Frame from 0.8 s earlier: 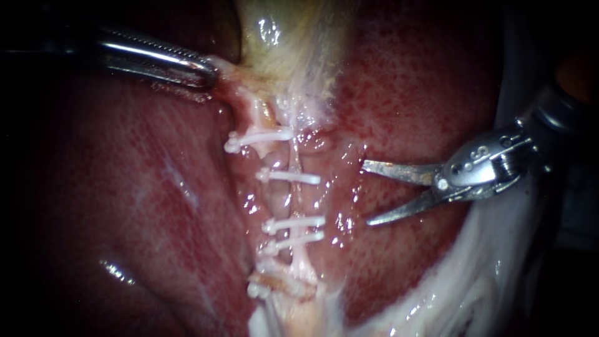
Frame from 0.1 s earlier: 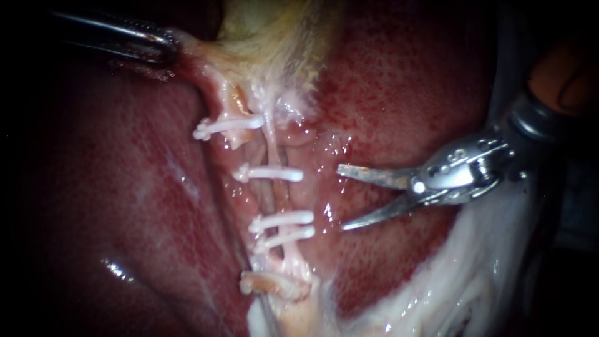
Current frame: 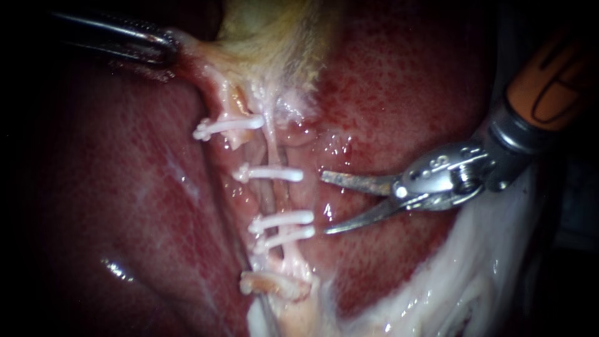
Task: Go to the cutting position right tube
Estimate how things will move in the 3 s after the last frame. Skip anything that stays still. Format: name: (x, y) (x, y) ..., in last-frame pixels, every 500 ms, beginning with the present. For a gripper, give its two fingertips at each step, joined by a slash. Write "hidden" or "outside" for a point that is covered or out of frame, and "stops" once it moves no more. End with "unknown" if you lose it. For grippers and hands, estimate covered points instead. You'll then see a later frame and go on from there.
thin pink tube with white clips: (281, 191) (278, 192) (276, 193) (276, 193) (271, 194) (264, 197) (263, 200)
right gripper: (322, 175)/(326, 232) (298, 182)/(300, 232) (273, 189)/(276, 232) (245, 191)/(257, 237) (219, 193)/(235, 237) (203, 196)/(218, 240) (198, 200)/(213, 245)

